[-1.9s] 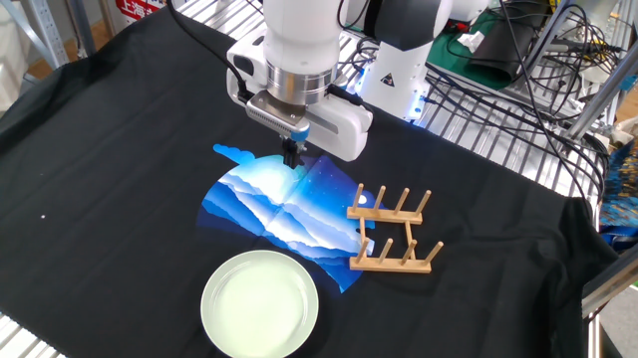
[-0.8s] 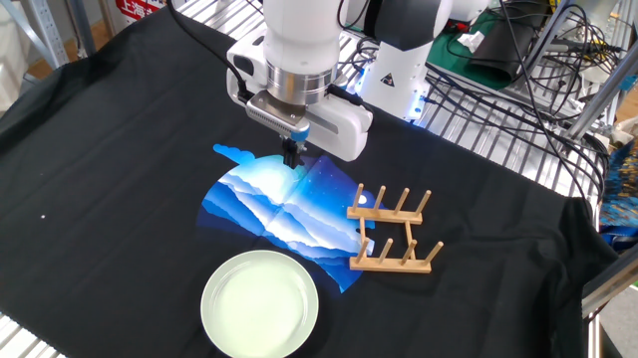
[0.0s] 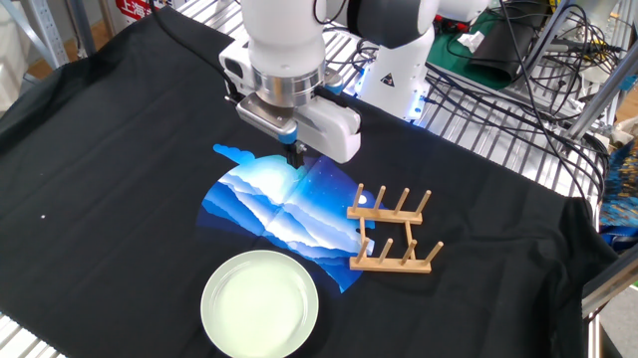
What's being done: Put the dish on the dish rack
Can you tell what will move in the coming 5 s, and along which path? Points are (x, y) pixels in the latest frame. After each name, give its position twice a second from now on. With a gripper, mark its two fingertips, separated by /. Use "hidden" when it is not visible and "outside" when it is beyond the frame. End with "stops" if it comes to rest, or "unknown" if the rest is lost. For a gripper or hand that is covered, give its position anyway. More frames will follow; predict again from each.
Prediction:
gripper: (295, 164)/(295, 164) (294, 165)/(294, 165) (285, 169)/(285, 169) (275, 174)/(275, 174) (270, 174)/(270, 174) (269, 175)/(269, 175) (269, 175)/(269, 175) (269, 174)/(269, 174) (266, 175)/(266, 175) (246, 187)/(246, 187) (233, 205)/(233, 205)

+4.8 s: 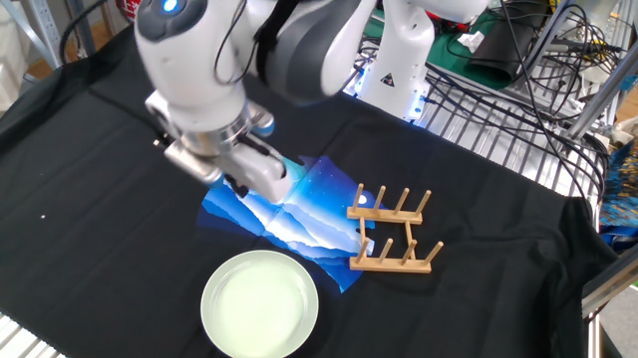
gripper: (239, 196)/(239, 196) (231, 212)/(231, 212) (228, 228)/(228, 228) (224, 237)/(224, 237) (221, 247)/(221, 247) (222, 252)/(222, 252) (223, 255)/(223, 255) (223, 256)/(223, 256) (223, 256)/(223, 256) (223, 256)/(223, 256) (209, 249)/(241, 268)

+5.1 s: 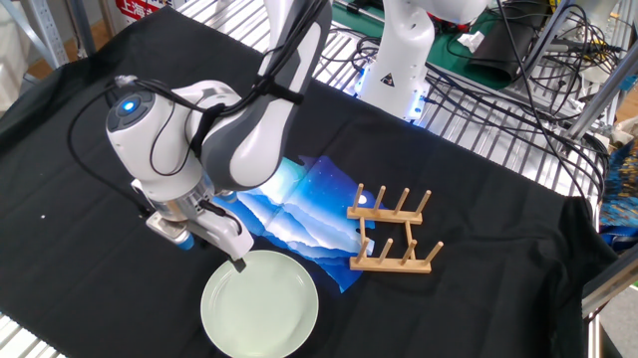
pale green dish: (259, 305) (259, 305) (259, 305) (259, 305) (259, 305) (259, 305) (259, 305) (262, 308) (268, 311) (271, 312) (271, 307)
gripper: (209, 249)/(241, 268) (217, 255)/(247, 274) (225, 262)/(254, 280) (227, 265)/(255, 282) (227, 267)/(254, 284) (227, 269)/(254, 285) (227, 269)/(254, 285) (227, 269)/(254, 285) (227, 269)/(254, 285) (227, 269)/(254, 285) (240, 275)/(240, 275)

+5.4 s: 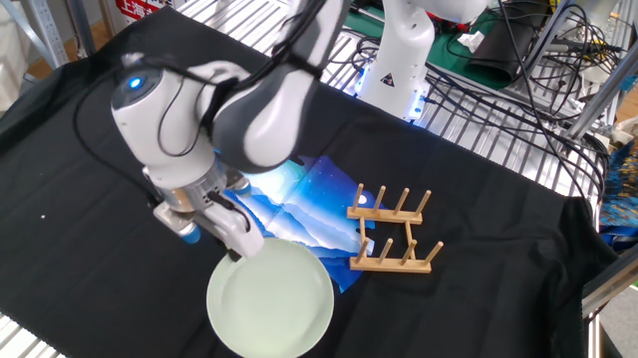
pale green dish: (270, 300) (267, 281) (264, 259) (266, 240) (285, 229) (298, 220) (311, 207) (323, 193) (330, 186) (323, 195) (300, 215)
gripper: (237, 260)/(237, 260) (232, 234)/(232, 234) (228, 212)/(228, 213) (232, 192)/(232, 192) (249, 181)/(249, 182) (266, 172)/(266, 172) (281, 156)/(281, 156) (295, 141)/(295, 141) (299, 137)/(299, 137) (289, 150)/(289, 150) (251, 179)/(251, 179)

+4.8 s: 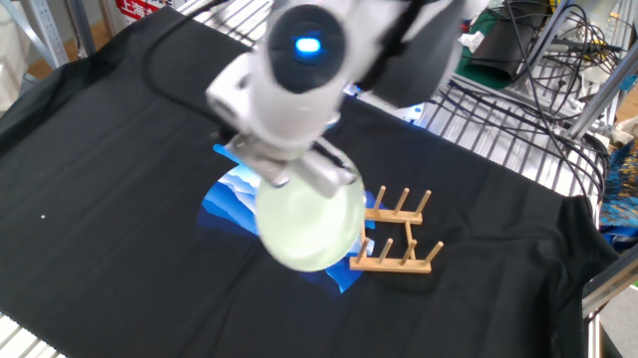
pale green dish: (310, 206) (284, 230) (282, 246) (280, 266) (278, 281) (277, 282) (276, 284) (274, 285) stops
gripper: (269, 166)/(269, 166) (241, 195)/(241, 195) (238, 218)/(238, 218) (238, 238)/(238, 238) (239, 247)/(239, 247) (237, 252)/(237, 252) (236, 253)/(237, 253) (235, 253)/(235, 253) (235, 253)/(235, 253) (235, 253)/(235, 253) (218, 241)/(256, 263)

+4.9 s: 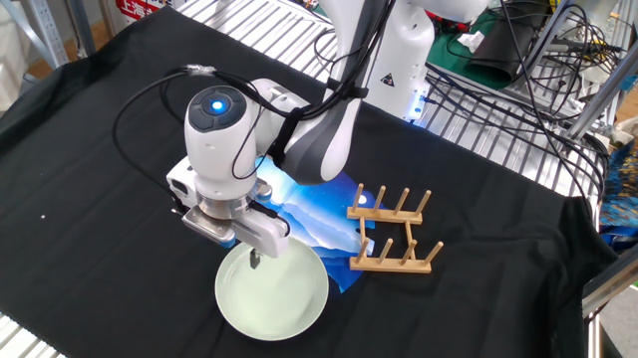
gripper: (216, 243)/(254, 264) (232, 239)/(270, 264) (261, 238)/(298, 267) (277, 243)/(313, 275) (279, 245)/(314, 277) (279, 244)/(313, 277) (276, 247)/(314, 276) (277, 247)/(316, 275) (288, 252)/(326, 282) (301, 265)/(337, 297) (300, 271)/(333, 307)

